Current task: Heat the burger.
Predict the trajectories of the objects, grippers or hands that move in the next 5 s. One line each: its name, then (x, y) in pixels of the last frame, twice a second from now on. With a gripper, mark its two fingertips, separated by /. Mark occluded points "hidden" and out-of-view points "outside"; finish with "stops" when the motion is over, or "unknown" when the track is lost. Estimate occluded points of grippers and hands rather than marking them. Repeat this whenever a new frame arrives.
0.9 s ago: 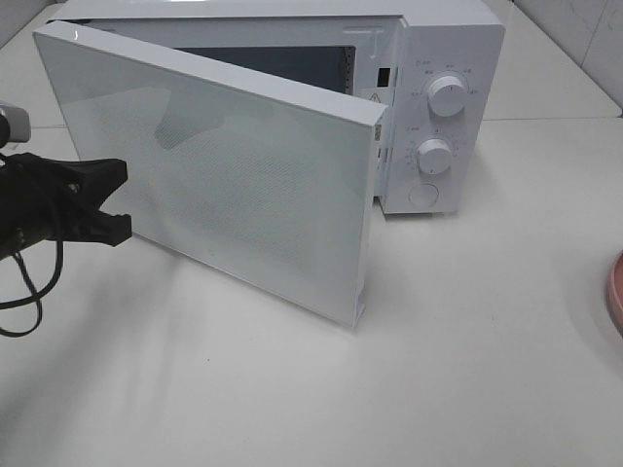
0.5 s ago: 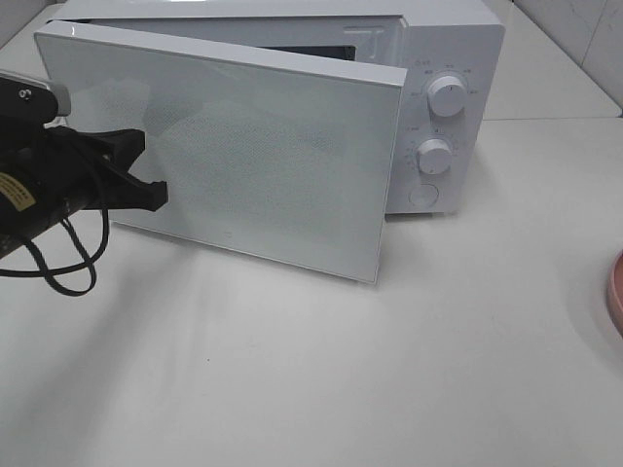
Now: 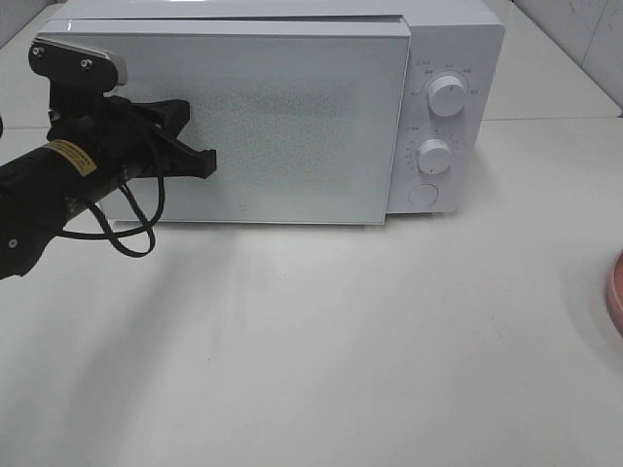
black robot gripper: (214, 161)/(188, 110) (287, 161)/(265, 103) (336, 141)/(312, 84) (337, 112)/(305, 67) (290, 179)/(277, 131) (248, 226)/(244, 161) outside outside outside outside outside

